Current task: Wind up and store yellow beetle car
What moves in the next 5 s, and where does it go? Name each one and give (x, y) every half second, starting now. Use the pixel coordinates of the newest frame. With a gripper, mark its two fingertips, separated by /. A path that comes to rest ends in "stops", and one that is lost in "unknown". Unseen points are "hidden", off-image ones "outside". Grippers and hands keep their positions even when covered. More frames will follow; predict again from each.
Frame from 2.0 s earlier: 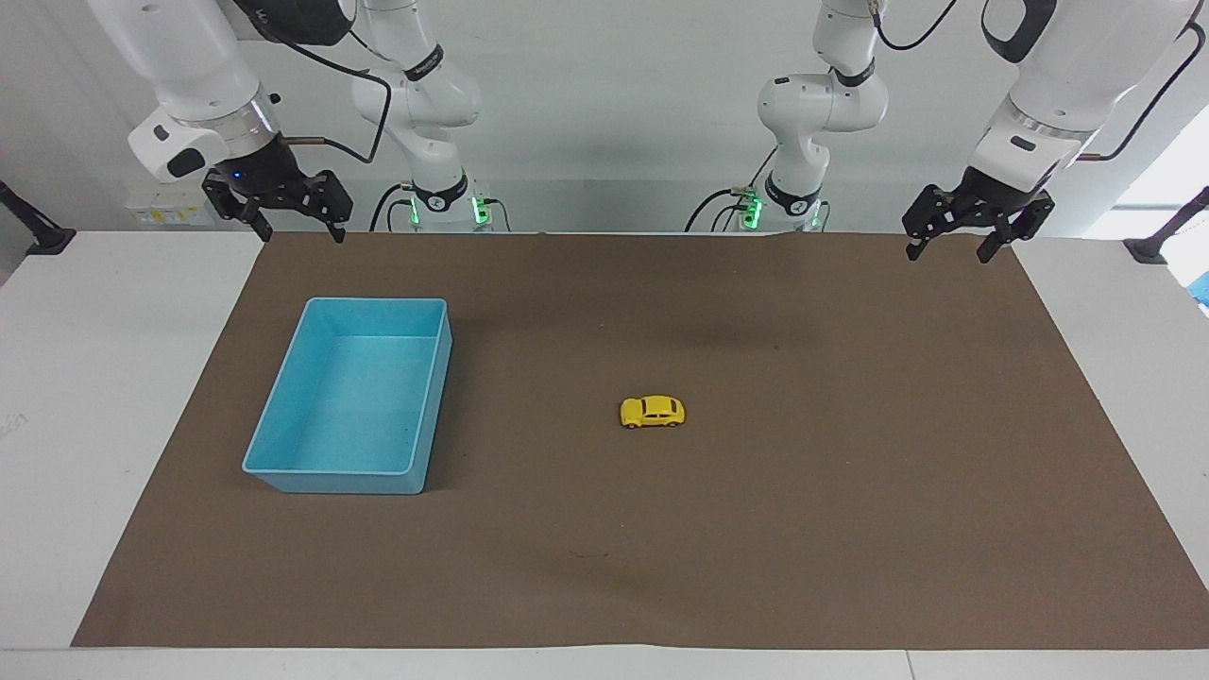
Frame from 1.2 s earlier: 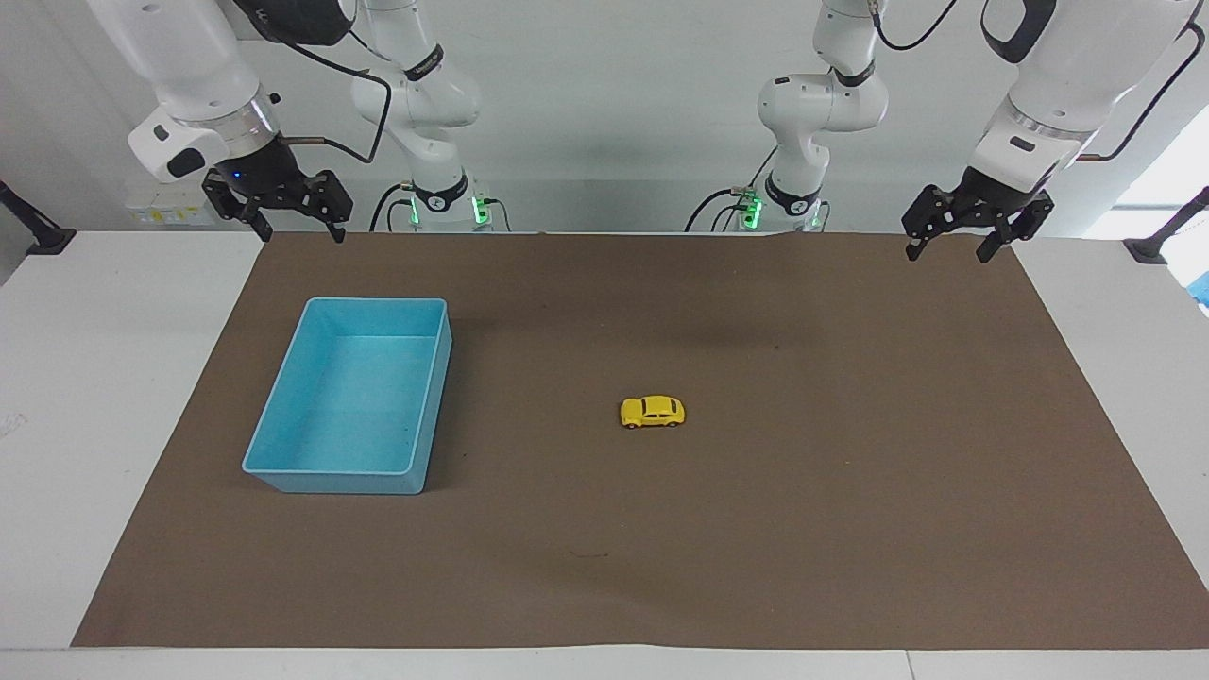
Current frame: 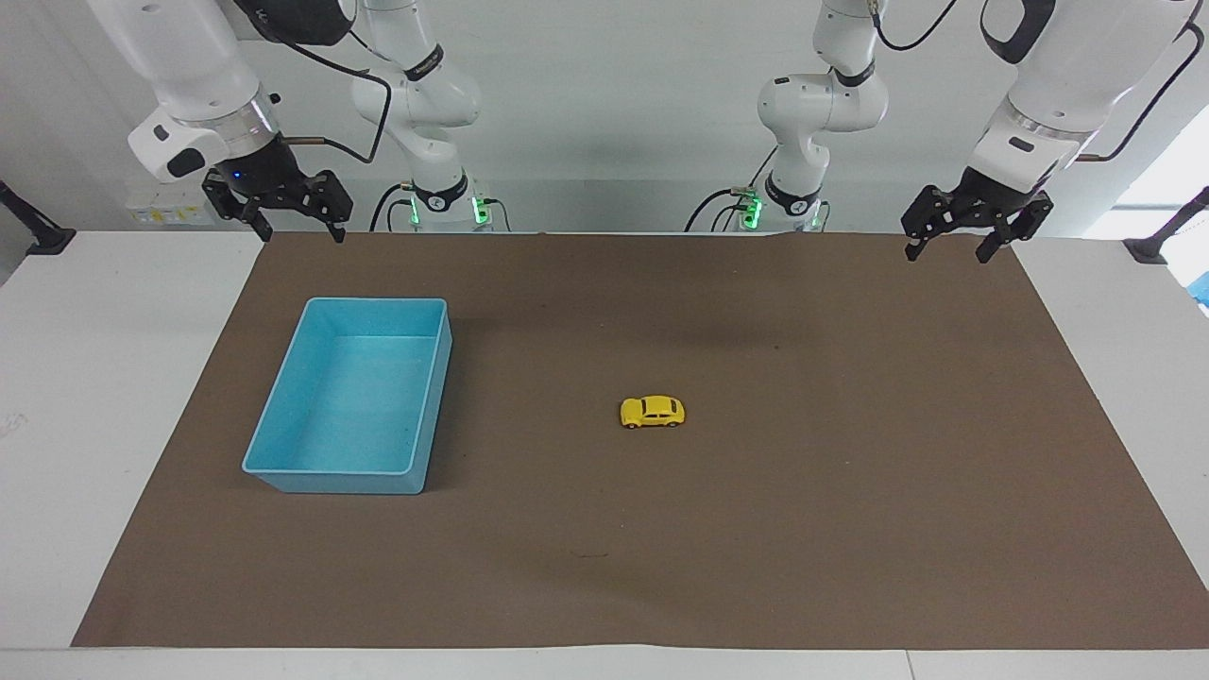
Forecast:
robot's left gripper: (915, 255)/(981, 256) (913, 255)/(979, 257) (913, 256)/(979, 257) (913, 256)/(979, 257) (913, 256)/(979, 257) (913, 256)/(978, 257) (899, 271)/(952, 254) (885, 281)/(927, 253) (872, 307)/(890, 266) (836, 333)/(837, 287) (778, 364)/(771, 317)

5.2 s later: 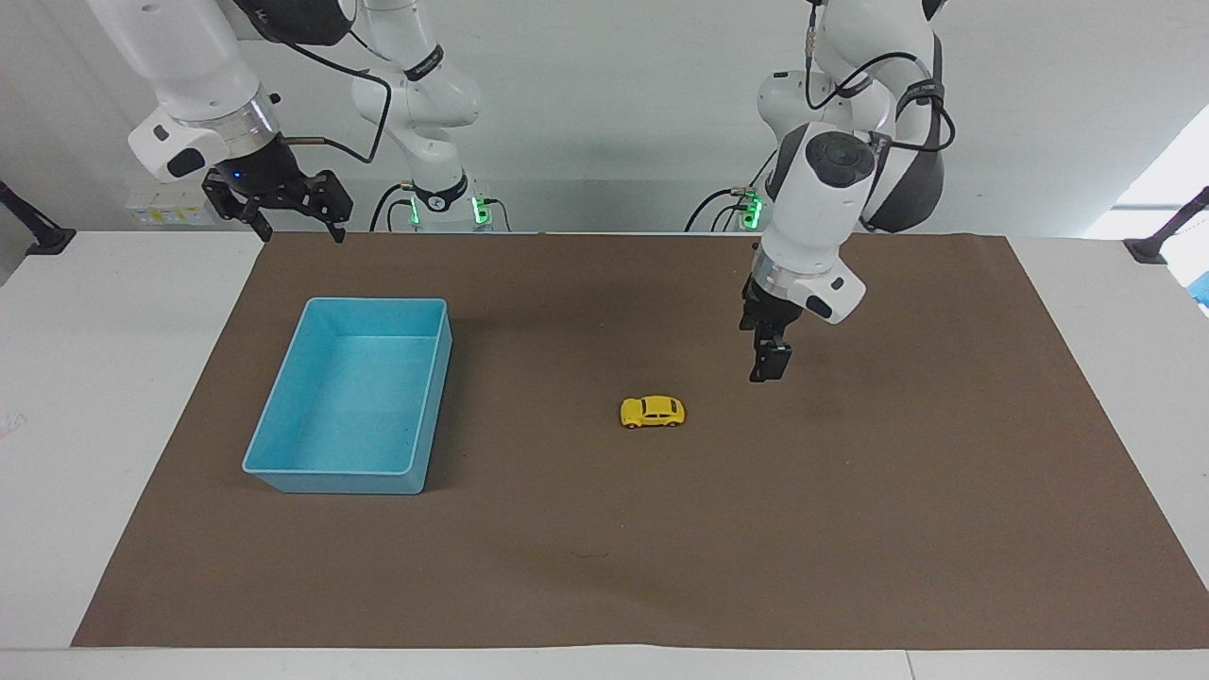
yellow toy beetle car: (652, 412) (652, 412) (652, 412) (652, 412) (652, 414) (652, 421) (655, 421) (697, 423) (718, 426) (689, 427) (553, 435)
robot's left gripper: (759, 380)/(748, 333) (711, 406)/(695, 361) (674, 416)/(658, 372) (672, 439)/(656, 395) (673, 442)/(657, 398) (664, 434)/(656, 409) (665, 432)/(659, 410) (709, 435)/(702, 413) (747, 439)/(739, 416) (757, 453)/(745, 406) (760, 453)/(749, 405)

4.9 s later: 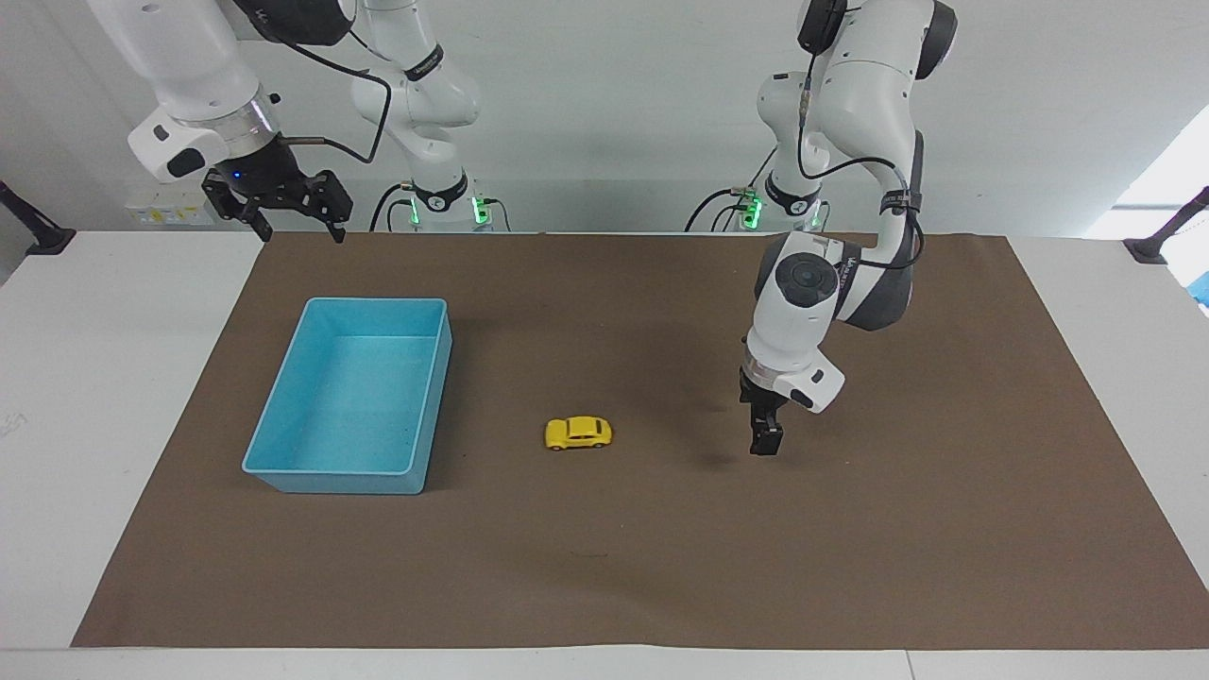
yellow toy beetle car: (578, 433) (479, 441) (469, 442) stops
robot's left gripper: (759, 452)/(748, 405) (760, 453)/(750, 406) (762, 454)/(752, 407) (788, 459)/(777, 411) (834, 449)/(826, 402) (849, 432)/(859, 390) (867, 408)/(901, 376) (889, 372)/(942, 353) (918, 324)/(978, 314) (920, 254)/(985, 247) (907, 245)/(972, 240)
robot's right gripper: (269, 235)/(337, 237) (269, 235)/(337, 237) (269, 235)/(337, 237) (269, 235)/(337, 237) (269, 235)/(337, 237) (273, 241)/(342, 242) (301, 287)/(367, 287) (341, 328)/(403, 337) (371, 336)/(419, 364) (412, 340)/(439, 383) (440, 365)/(449, 414)

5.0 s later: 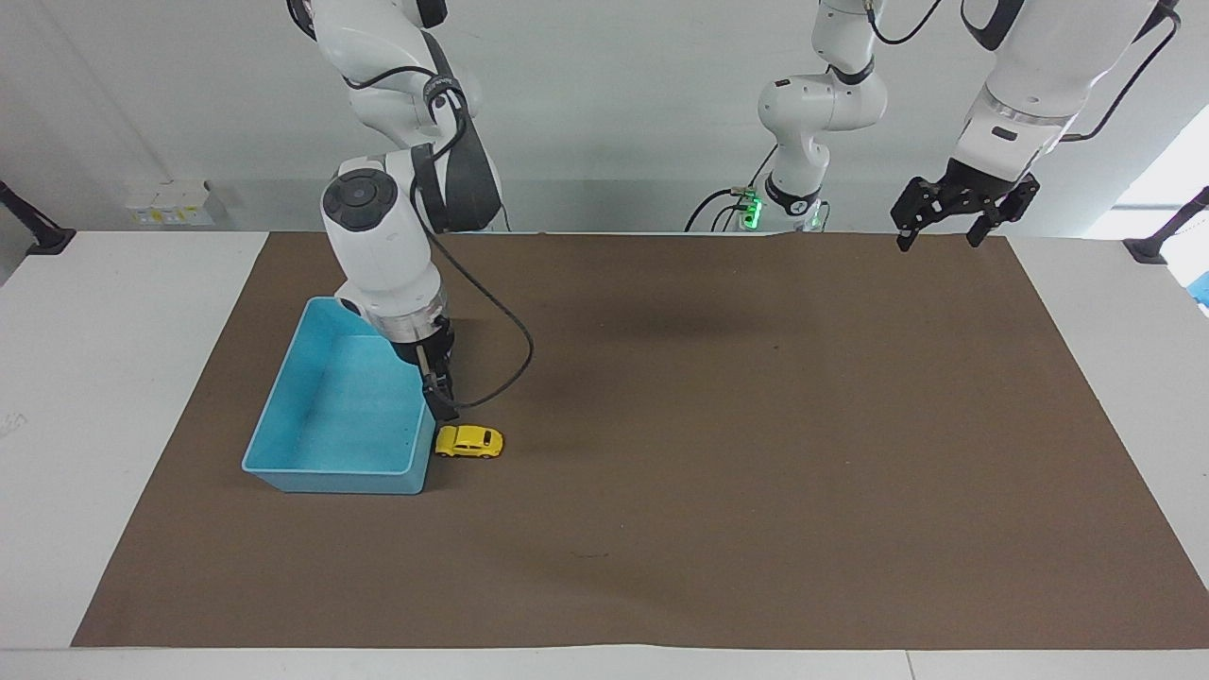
yellow toy beetle car: (468, 442) (468, 442) (468, 442) (468, 442) (470, 440) (472, 437) (471, 421) (468, 393) (464, 358) (447, 334) (401, 334)
robot's right gripper: (442, 366)/(450, 416) (457, 390)/(455, 440) (472, 410)/(470, 456) (471, 417)/(468, 461) (473, 430)/(471, 453) (476, 428)/(475, 451) (472, 413)/(471, 437) (469, 382)/(469, 407) (464, 347)/(472, 369) (449, 321)/(466, 339) (398, 324)/(422, 337)

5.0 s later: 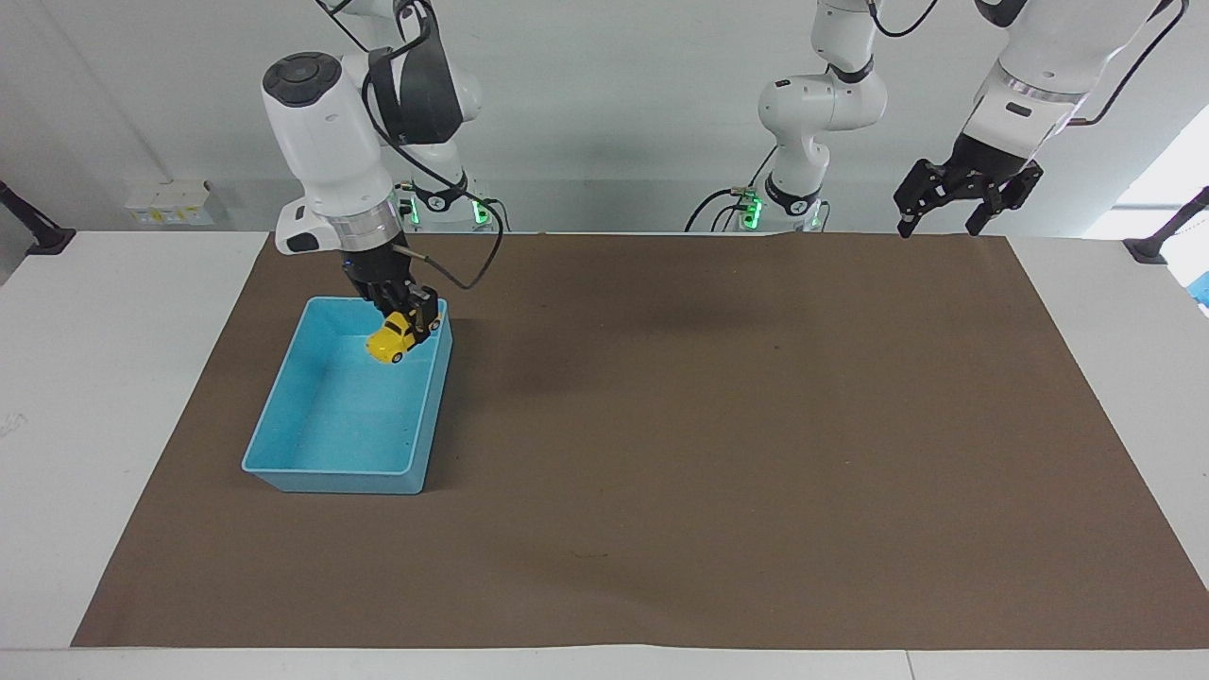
yellow toy beetle car: (399, 334) (344, 336) (315, 331) (316, 341) (330, 368) (348, 387) (366, 393) (378, 391) stops
robot's right gripper: (395, 325)/(419, 337) (340, 324)/(369, 332) (304, 317)/(336, 320) (308, 319)/(340, 321) (323, 357)/(354, 358) (340, 378)/(369, 379) (355, 385)/(383, 384) (367, 386)/(393, 385) (359, 384)/(402, 382) (336, 386)/(390, 384) (326, 376)/(383, 374)

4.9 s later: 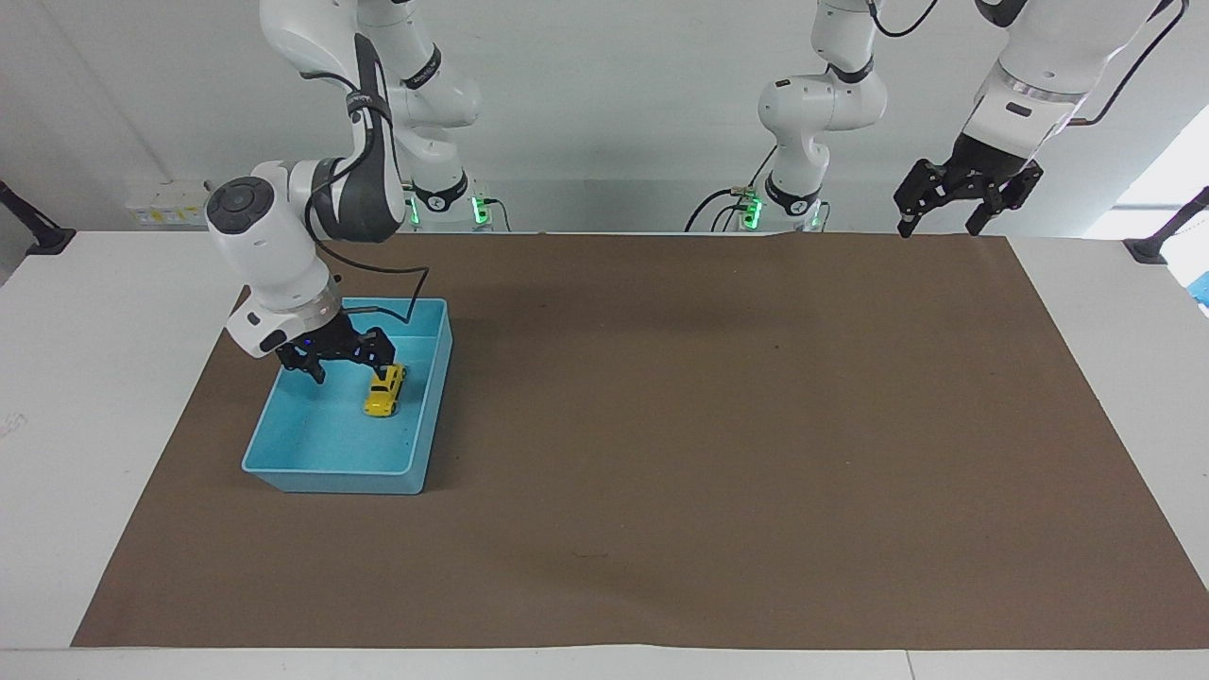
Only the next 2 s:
robot's right gripper: (323, 378)/(380, 376) (333, 357)/(392, 356) (308, 316)/(372, 315) (297, 280)/(363, 280) (294, 267)/(361, 267)

